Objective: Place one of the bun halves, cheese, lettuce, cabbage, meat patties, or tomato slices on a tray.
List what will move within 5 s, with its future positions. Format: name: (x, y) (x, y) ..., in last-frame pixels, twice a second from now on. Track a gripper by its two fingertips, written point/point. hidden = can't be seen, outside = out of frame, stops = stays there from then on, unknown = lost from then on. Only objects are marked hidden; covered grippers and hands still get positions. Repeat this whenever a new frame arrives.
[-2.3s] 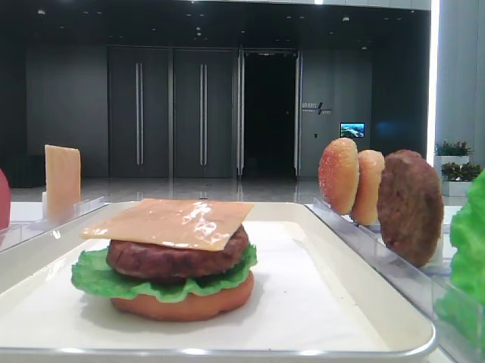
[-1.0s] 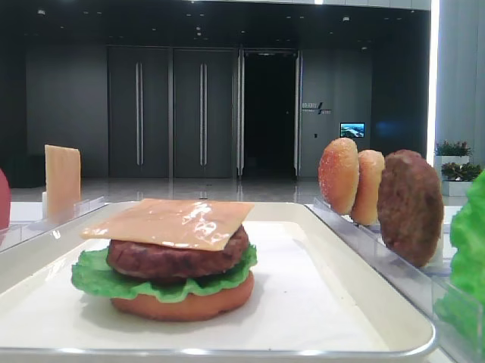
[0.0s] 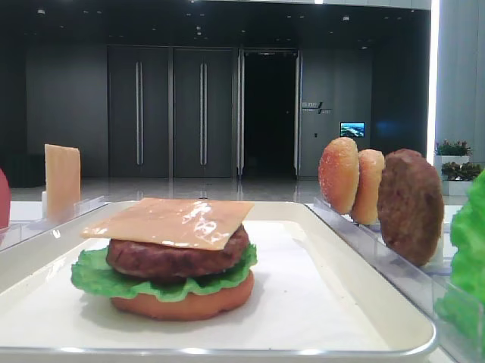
robot's right gripper: outside outside (477, 79)/outside (453, 78)/outside (352, 67)/(389, 74) (309, 81)/(345, 90) (297, 108)/(333, 117) (305, 121)/(341, 128) (307, 138)/(343, 143) (314, 147)/(350, 151) (314, 149)/(350, 152)

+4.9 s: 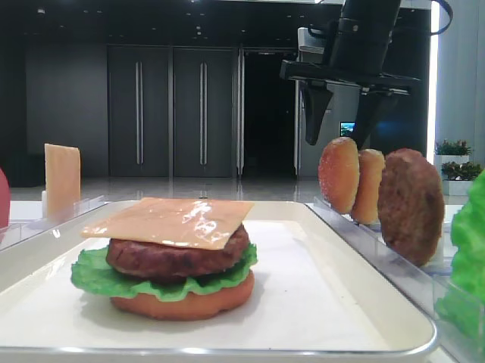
sesame top bun half: (339, 175) (341, 177) (342, 179) (345, 181) (350, 179) (352, 139) (330, 97) (308, 56) (280, 34) (237, 56) (195, 85)
robot's right gripper: (314, 149)/(350, 152) (313, 158)/(349, 161) (316, 158)/(348, 161) (328, 163)/(348, 165) (333, 161)/(354, 163) (336, 121)/(358, 124) (318, 70)/(339, 77) (308, 15)/(330, 28) outside/(301, 10) (251, 28)/(271, 55) (199, 28)/(222, 57)

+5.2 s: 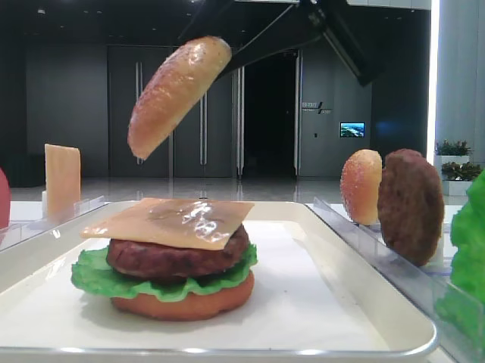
sesame top bun half: (178, 96) (145, 123) (148, 141) (152, 147) (154, 148) (155, 151) (152, 160) (152, 160) (156, 161) (169, 171) (175, 177)
robot's right gripper: (185, 50)/(210, 79) (154, 69)/(181, 99) (156, 97)/(182, 125) (158, 100)/(184, 127) (159, 101)/(185, 128) (161, 103)/(187, 129) (160, 116)/(186, 142) (160, 116)/(186, 142) (155, 116)/(190, 150) (148, 110)/(202, 162) (159, 119)/(219, 170)

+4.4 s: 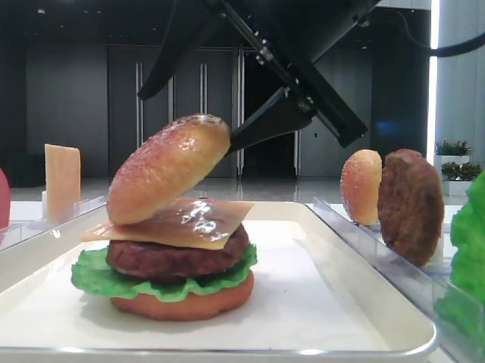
sesame top bun half: (168, 169) (174, 176) (180, 183) (184, 191) (188, 200) stops
robot's right gripper: (148, 110)/(200, 160) (157, 117)/(216, 168) (165, 127)/(226, 174) (179, 144)/(242, 185) (185, 119)/(248, 158) (212, 109)/(276, 139) (280, 69)/(339, 87) (410, 78)/(469, 85) outside outside outside

